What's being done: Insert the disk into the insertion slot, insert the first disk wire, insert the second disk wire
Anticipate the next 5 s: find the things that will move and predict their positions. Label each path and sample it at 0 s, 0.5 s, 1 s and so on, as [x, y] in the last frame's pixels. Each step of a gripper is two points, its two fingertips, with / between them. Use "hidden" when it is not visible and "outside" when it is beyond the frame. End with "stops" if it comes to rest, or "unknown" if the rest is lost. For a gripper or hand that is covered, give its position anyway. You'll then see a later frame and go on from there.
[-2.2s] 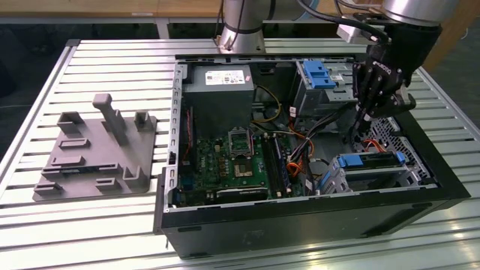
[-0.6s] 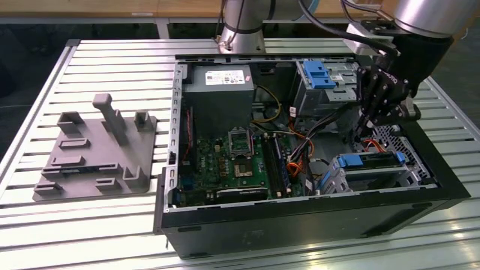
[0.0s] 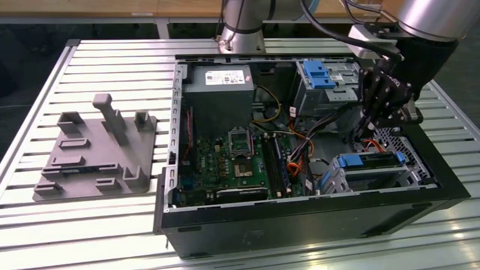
gripper: [360, 135]/[362, 137] [361, 133]/[362, 135] [362, 135]/[363, 137] [364, 138]/[365, 140] [365, 140]/[366, 142] [366, 142]/[367, 144] [367, 144]/[368, 146] stops

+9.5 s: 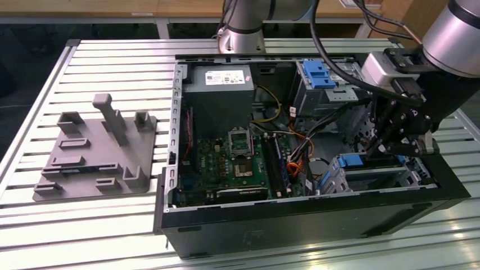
gripper: [371, 153]/[372, 155] [371, 153]/[372, 156] [371, 154]/[372, 156] [371, 154]/[372, 157] [371, 155]/[372, 157] [370, 156]/[371, 158] [370, 156]/[372, 159] [371, 149]/[377, 160] [377, 139]/[384, 152] [385, 130]/[392, 143] [392, 121]/[400, 134]

